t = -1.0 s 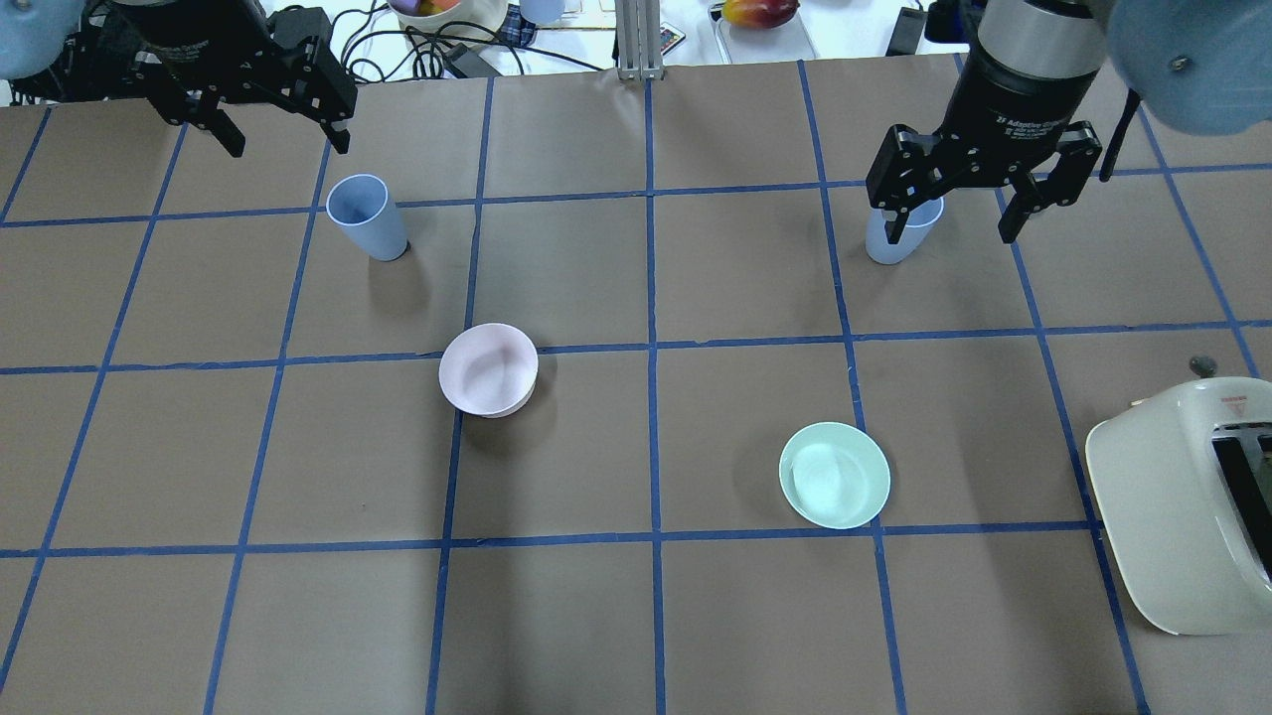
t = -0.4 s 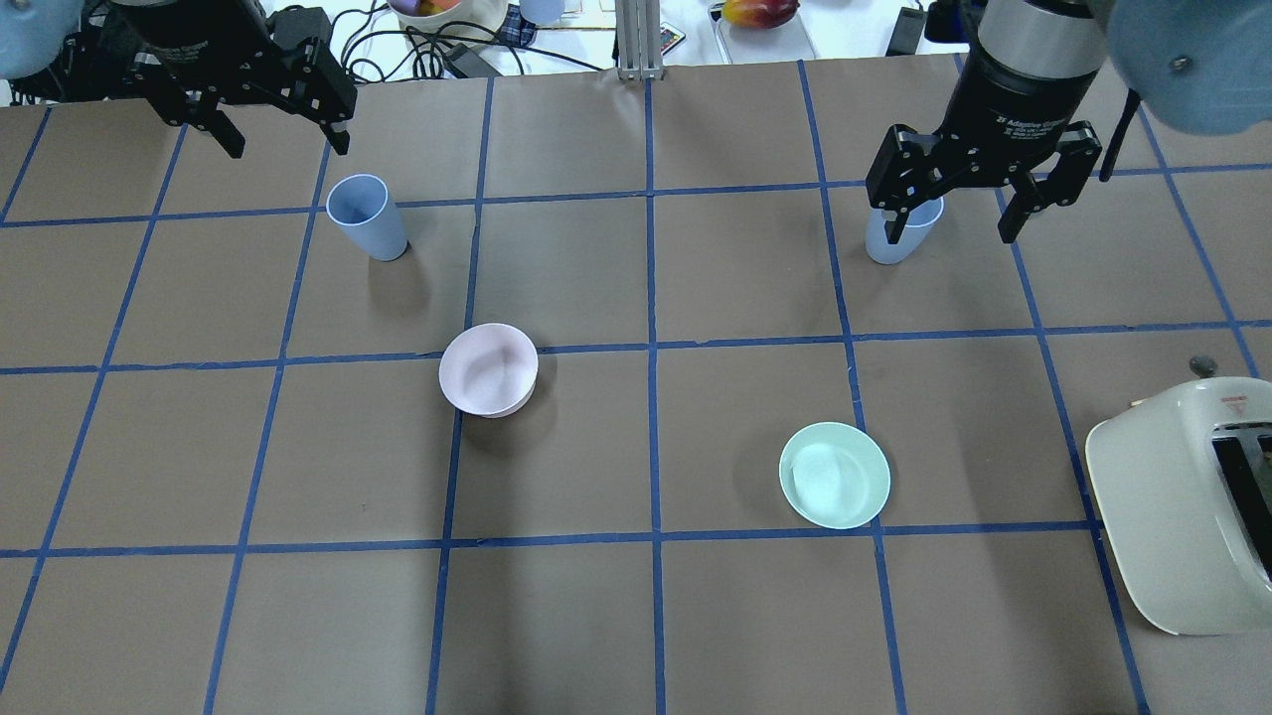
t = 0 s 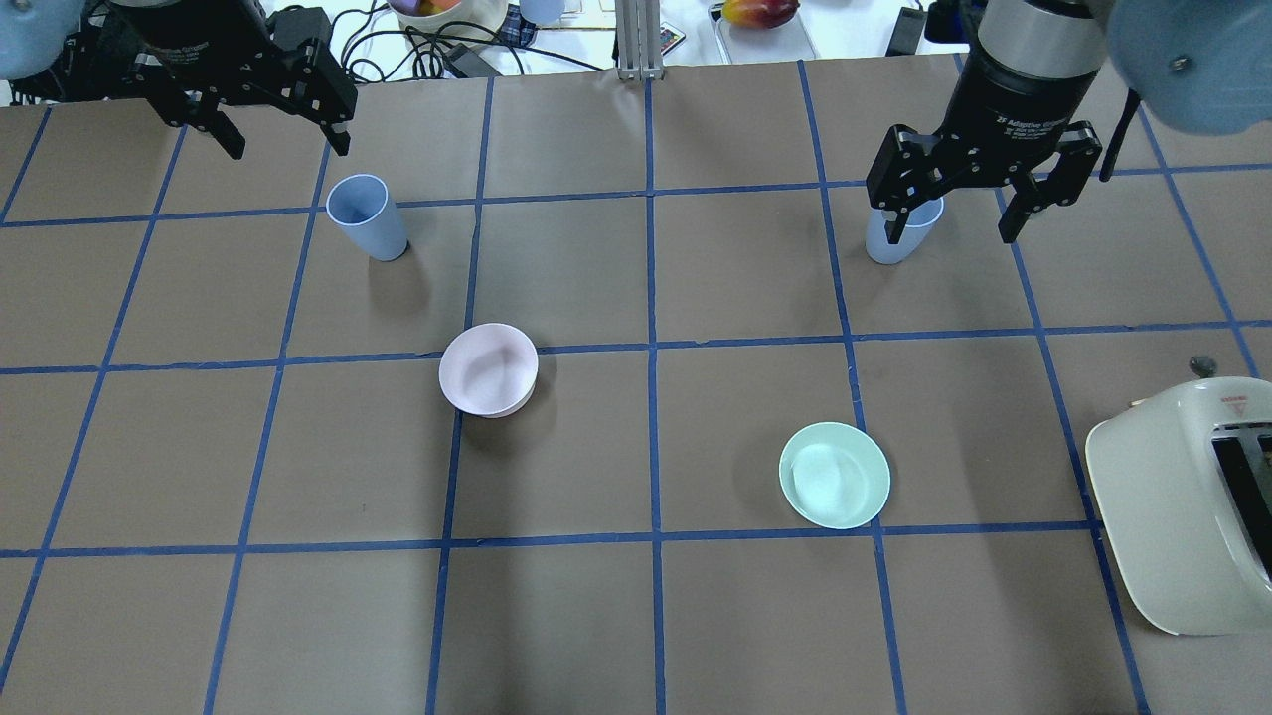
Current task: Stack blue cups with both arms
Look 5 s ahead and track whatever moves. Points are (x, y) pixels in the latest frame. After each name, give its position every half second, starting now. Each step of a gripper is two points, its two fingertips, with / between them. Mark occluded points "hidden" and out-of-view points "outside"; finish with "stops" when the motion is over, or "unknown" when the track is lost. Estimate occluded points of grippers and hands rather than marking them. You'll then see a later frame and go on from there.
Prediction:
blue cup: (370, 217) (370, 217) (370, 217) (372, 220) (402, 206) (535, 221) (654, 246) stops
blue cup: (902, 220) (902, 220) (902, 220) (902, 220) (902, 220) (902, 220) (902, 220) (902, 220) (902, 214) (878, 191) (784, 153)
robot's left gripper: (246, 153)/(342, 149) (273, 146)/(362, 143) (345, 185)/(415, 185) (365, 217)/(416, 219) (412, 210)/(416, 210) (565, 187)/(569, 187) (682, 240)/(685, 240) (654, 223)/(681, 225) (562, 192)/(649, 190) (435, 247)/(531, 235) (326, 226)/(424, 220)
robot's right gripper: (894, 237)/(998, 236) (894, 237)/(998, 237) (895, 216)/(997, 215) (900, 191)/(998, 189) (935, 150)/(1019, 145) (925, 161)/(1000, 156) (913, 191)/(984, 187) (903, 210)/(971, 207) (919, 215)/(937, 215) (917, 187)/(920, 187) (815, 153)/(819, 154)

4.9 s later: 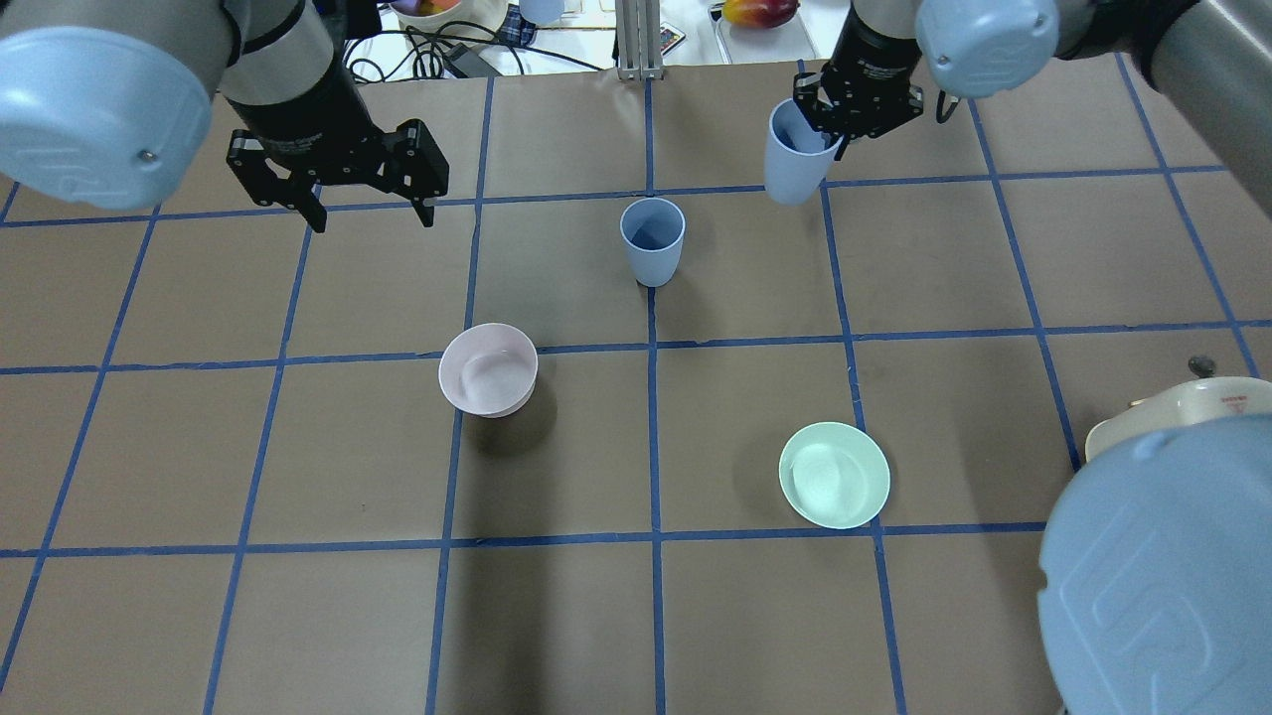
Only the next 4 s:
blue cup: (799, 153) (727, 161) (695, 176) (663, 191) (658, 199) (647, 215) stops
robot's left gripper: (335, 226)/(433, 220) (315, 234)/(414, 228) stops
robot's right gripper: (832, 155)/(836, 155) (735, 170)/(739, 171) (700, 185)/(704, 186) (693, 195)/(697, 196) (690, 203)/(694, 204) (672, 196)/(713, 207) (683, 151)/(759, 169) (767, 138)/(850, 146) (850, 185)/(943, 188)

